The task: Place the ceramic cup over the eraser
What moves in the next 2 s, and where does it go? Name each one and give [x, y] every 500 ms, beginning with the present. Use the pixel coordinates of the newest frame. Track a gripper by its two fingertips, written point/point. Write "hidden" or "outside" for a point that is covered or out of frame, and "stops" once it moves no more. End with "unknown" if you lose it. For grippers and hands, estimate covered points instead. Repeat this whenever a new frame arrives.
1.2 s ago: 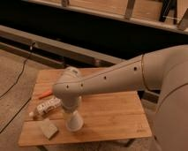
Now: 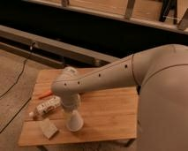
white cup: [74, 121] [73, 123] [71, 124] stops
robot's right gripper: [66, 123]/[79, 107] [64, 124]/[78, 106] [63, 122]/[78, 104] [64, 110]/[80, 96] [65, 105]/[83, 92]

